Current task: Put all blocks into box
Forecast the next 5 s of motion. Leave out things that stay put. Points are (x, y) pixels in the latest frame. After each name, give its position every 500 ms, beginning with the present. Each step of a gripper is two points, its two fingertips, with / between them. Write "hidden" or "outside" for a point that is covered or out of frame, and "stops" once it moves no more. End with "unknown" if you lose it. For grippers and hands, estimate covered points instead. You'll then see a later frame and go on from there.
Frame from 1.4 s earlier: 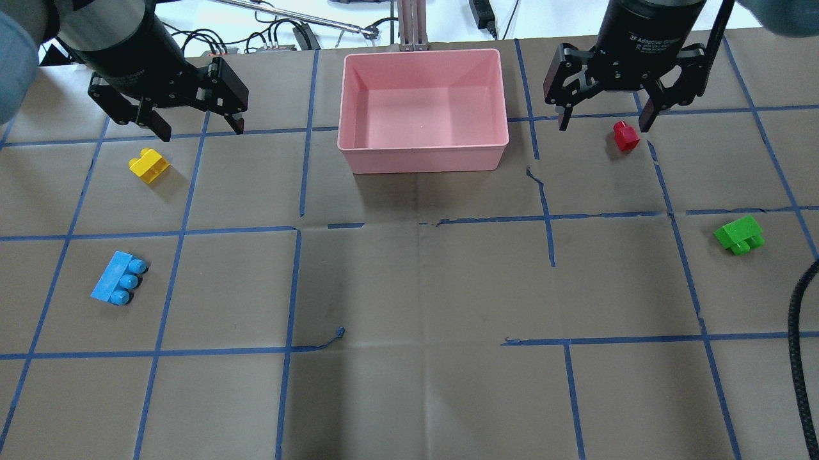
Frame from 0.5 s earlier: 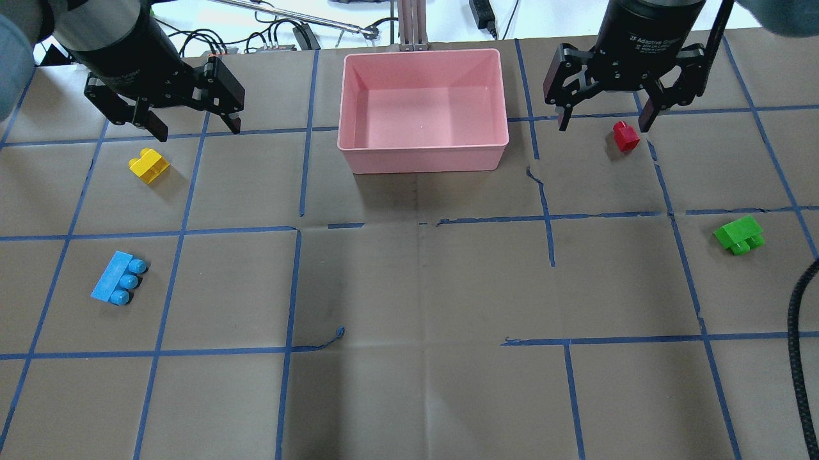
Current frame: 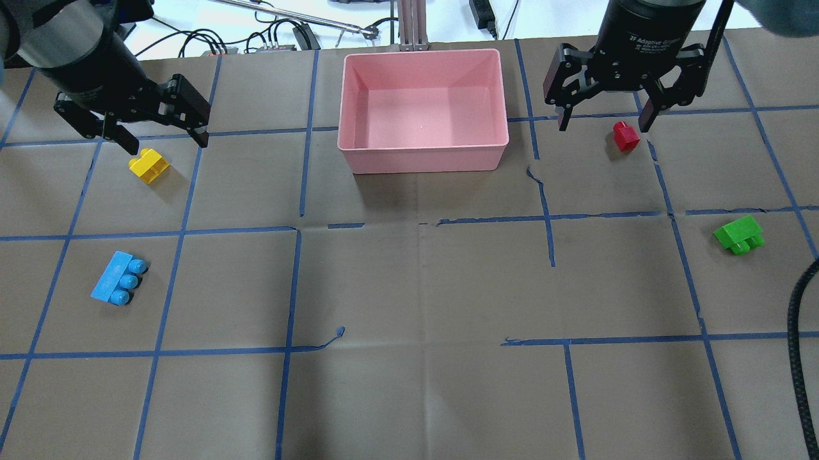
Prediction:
blue block: (119, 277) (119, 277) (119, 277) (119, 277) (119, 277) (119, 277) (119, 277) (116, 272) (116, 253) (121, 224) (196, 157)
robot's left gripper: (141, 150)/(204, 143) (89, 179)/(143, 176) (67, 191)/(112, 196) (78, 216)/(116, 227) (96, 252)/(132, 265) (104, 268)/(136, 283) (100, 276)/(132, 291) (107, 283)/(129, 292) (103, 273)/(126, 282) (112, 234)/(136, 239) (184, 165)/(211, 165)
robot's right gripper: (563, 126)/(637, 128) (564, 124)/(637, 126) (574, 117)/(648, 117) (635, 115)/(705, 109) (732, 138)/(791, 127) (766, 169)/(814, 152) (746, 197)/(787, 180) (730, 221)/(766, 206) (728, 239)/(763, 224) (727, 249)/(762, 234) (729, 249)/(761, 235)

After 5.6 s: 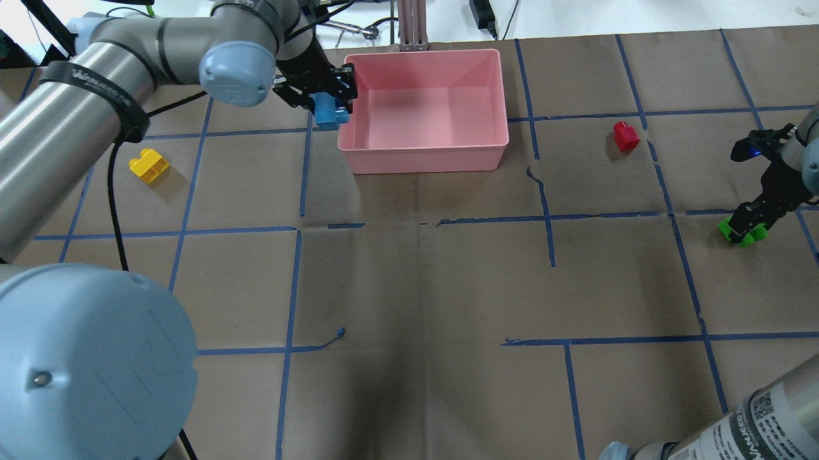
blue block: (329, 109) (383, 114) (377, 130) stops
yellow block: (148, 165) hidden (148, 165) (148, 165) (148, 165) (148, 165) (148, 165) (150, 162) (151, 159) (168, 144) (260, 106)
green block: (742, 229) (764, 175) (744, 113) (642, 92) (537, 73) (476, 90) (448, 122) stops
robot's left gripper: (317, 113)/(347, 108) (367, 109)/(398, 103) (327, 105)/(370, 96) (208, 104)/(252, 99) (141, 134)/(179, 144) (129, 147)/(157, 168) (137, 156)/(162, 178) (139, 162)/(161, 180) (142, 160)/(160, 172) (158, 147)/(179, 156) (249, 109)/(276, 110)
robot's right gripper: (735, 238)/(761, 227) (752, 186)/(783, 176) (726, 124)/(764, 116) (619, 93)/(660, 91) (512, 81)/(551, 81) (454, 98)/(487, 100) (434, 104)/(477, 107) (442, 89)/(488, 91) (517, 73)/(563, 68) (593, 85)/(634, 74) (609, 112)/(645, 99)

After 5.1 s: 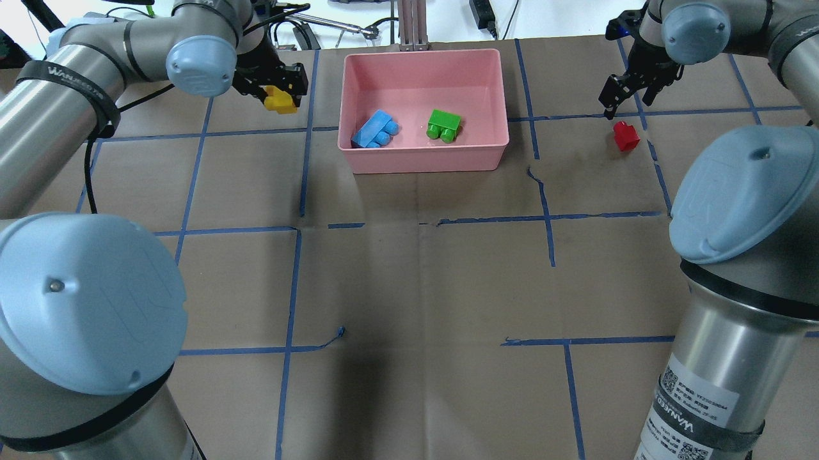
yellow block: (279, 98) (346, 92) (379, 112) (408, 143) stops
red block: (624, 135) (624, 135) (625, 135) (622, 124) (607, 90) (533, 73) (467, 96) (455, 107) (463, 103) (472, 111) (481, 130)
robot's left gripper: (269, 104)/(296, 104) (341, 98)/(370, 95) (349, 100)/(386, 96) (320, 103)/(367, 98) (269, 131)/(325, 127) (219, 144)/(285, 140) (195, 135)/(262, 128) (190, 133)/(257, 125) stops
robot's right gripper: (609, 117)/(645, 104) (607, 132)/(639, 122) (609, 139)/(632, 132) (617, 129)/(631, 125) (611, 91)/(627, 87) (521, 72)/(540, 70) (446, 100)/(463, 101) (430, 104)/(467, 108) (429, 102)/(473, 105) (432, 98)/(475, 93) (445, 91)/(489, 80)

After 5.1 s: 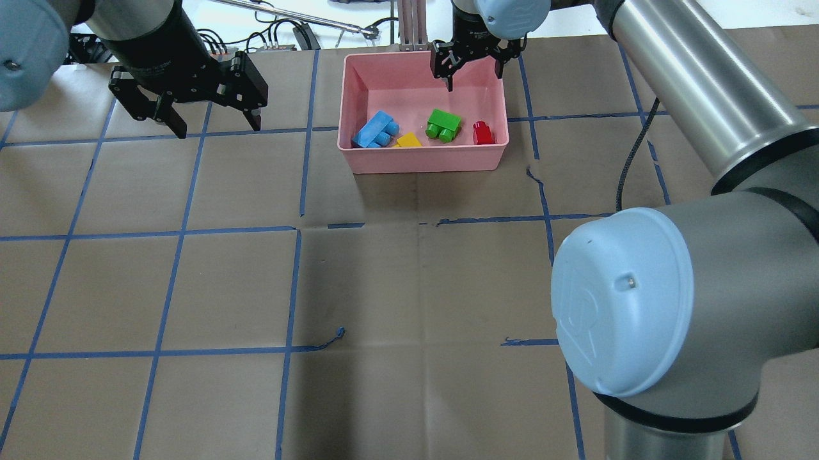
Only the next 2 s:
robot's right gripper: (452, 90)/(497, 79) (512, 103)/(565, 94) (551, 135)/(615, 128) (562, 134)/(633, 129) (559, 147)/(629, 143)

